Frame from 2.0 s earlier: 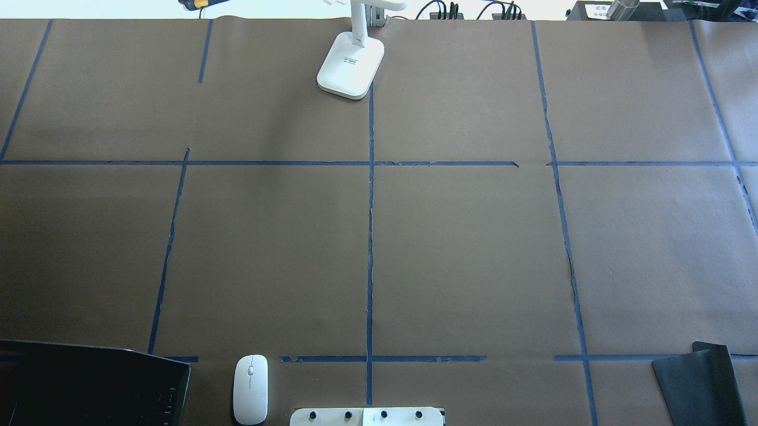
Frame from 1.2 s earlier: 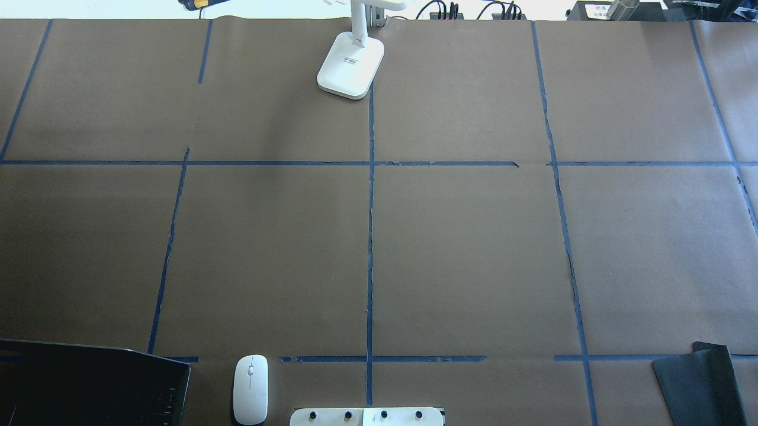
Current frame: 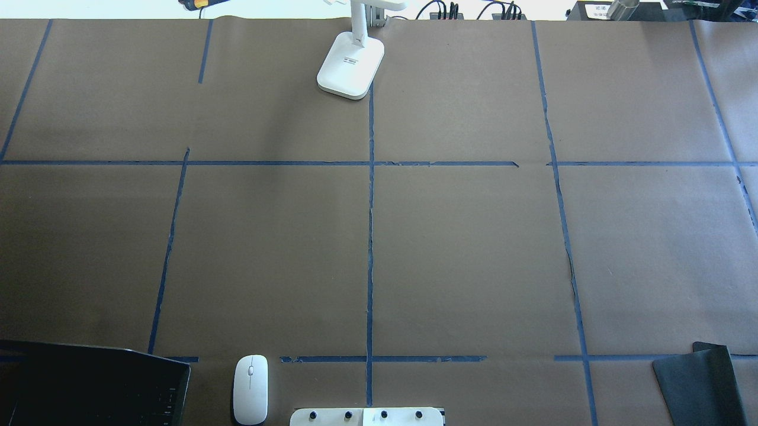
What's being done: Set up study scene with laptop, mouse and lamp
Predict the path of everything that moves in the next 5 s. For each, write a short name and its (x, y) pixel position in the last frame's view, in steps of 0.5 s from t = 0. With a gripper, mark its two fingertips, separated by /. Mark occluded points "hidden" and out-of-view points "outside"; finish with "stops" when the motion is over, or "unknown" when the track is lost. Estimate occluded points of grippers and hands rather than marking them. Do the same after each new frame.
grey open laptop: (95, 393) (95, 393) (95, 393) (95, 393) (95, 393) (95, 393) (100, 361) (106, 329) (111, 297) (192, 198) (249, 142)
robot's left gripper: outside outside (20, 229)/(18, 282) (57, 283)/(40, 343) (68, 315)/(47, 377) (56, 321)/(36, 379) (43, 334)/(41, 341) (22, 292)/(21, 296) (64, 219)/(63, 222) (166, 127)/(166, 129) (240, 71)/(240, 74)

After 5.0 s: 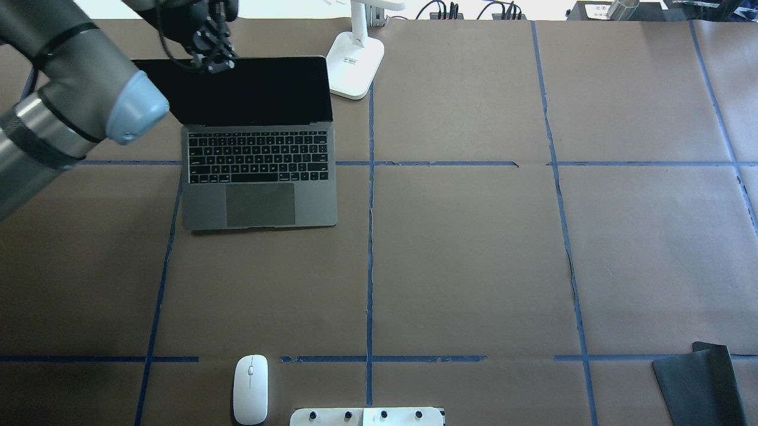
grey open laptop: (249, 142) (281, 150) stops
robot's left gripper: (240, 71)/(240, 74) (274, 80)/(274, 83) (262, 52)/(266, 82) (195, 42)/(202, 88) (111, 89)/(124, 129) outside outside outside stops
robot's right gripper: outside outside outside outside outside outside outside (716, 230)/outside (683, 274)/(726, 280) (683, 332)/(728, 336) (704, 352)/(744, 348)

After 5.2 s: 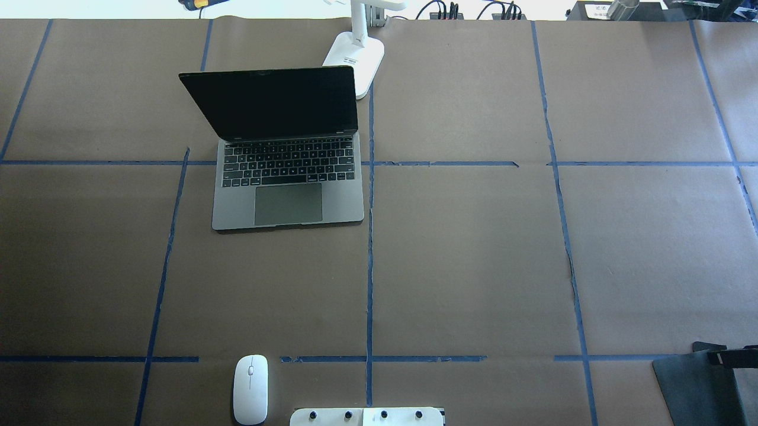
dark mouse pad: (700, 391) (700, 391) (690, 389) (681, 388) (672, 387) (592, 327) (517, 272) (461, 229) (431, 202) (402, 175) (406, 174)
robot's right gripper: (709, 356)/(748, 352) (711, 363)/(745, 359) (711, 364)/(730, 362) (711, 360)/(712, 360) (682, 344)/(682, 344) (611, 288)/(612, 288) (531, 231)/(531, 231) (473, 186)/(474, 186) (442, 152)/(443, 152) (424, 137)/(425, 137) (416, 130)/(439, 139)

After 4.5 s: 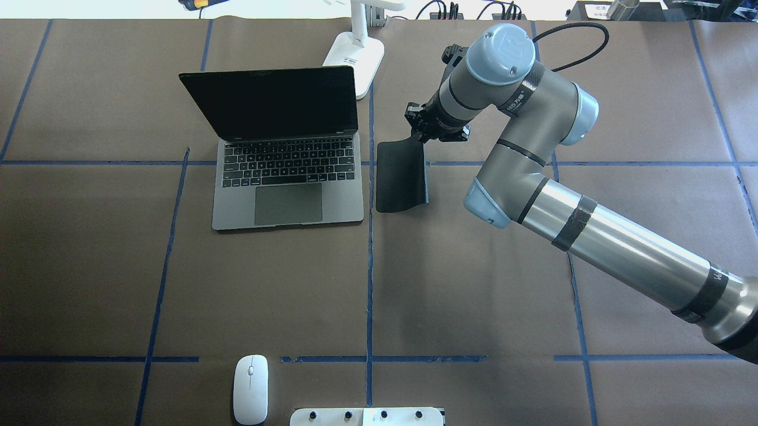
robot's left gripper: outside outside outside outside (26, 239)/(81, 249) (114, 297)/(169, 300) (180, 361)/(234, 355) (225, 368)/(275, 362) (226, 375)/(276, 369) (229, 396)/(279, 392) (228, 398)/(278, 395)
robot's right gripper: (424, 137)/(425, 137) (416, 130)/(439, 139) (462, 126)/(505, 129) (584, 129)/(628, 120) (735, 165)/outside outside outside stops

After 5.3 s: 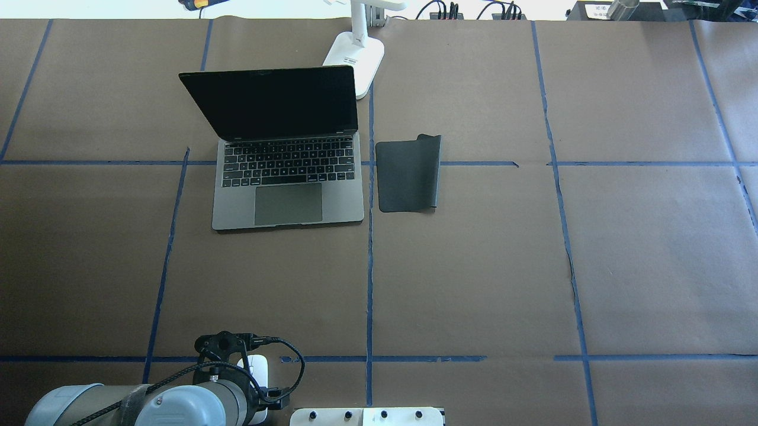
white computer mouse: (250, 389) (255, 376) (260, 363) (279, 328) (328, 256) (379, 200) (416, 167) stops
robot's left gripper: (228, 398)/(277, 395) (236, 401)/(270, 399) (237, 393)/(271, 390) (257, 339)/(291, 338) (313, 258)/(345, 257) (373, 198)/(402, 197) (404, 168)/(432, 166) (403, 164)/(445, 160) (394, 172)/(438, 167) (315, 202)/(363, 199) (156, 197)/(207, 210)

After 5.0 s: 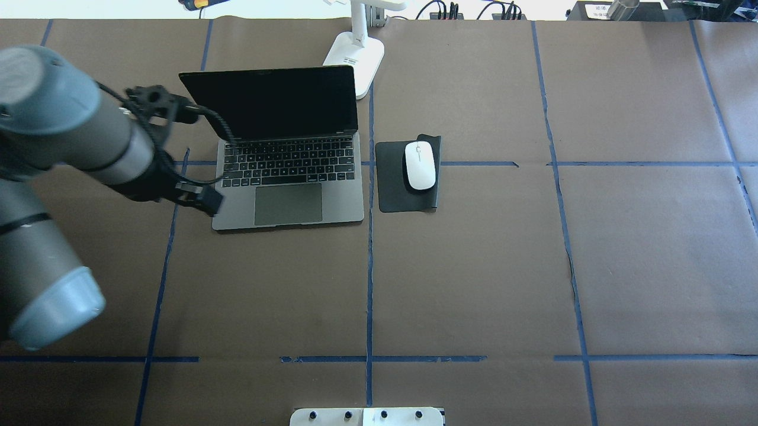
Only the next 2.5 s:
robot's left gripper: (156, 197)/(207, 210) outside outside outside outside outside

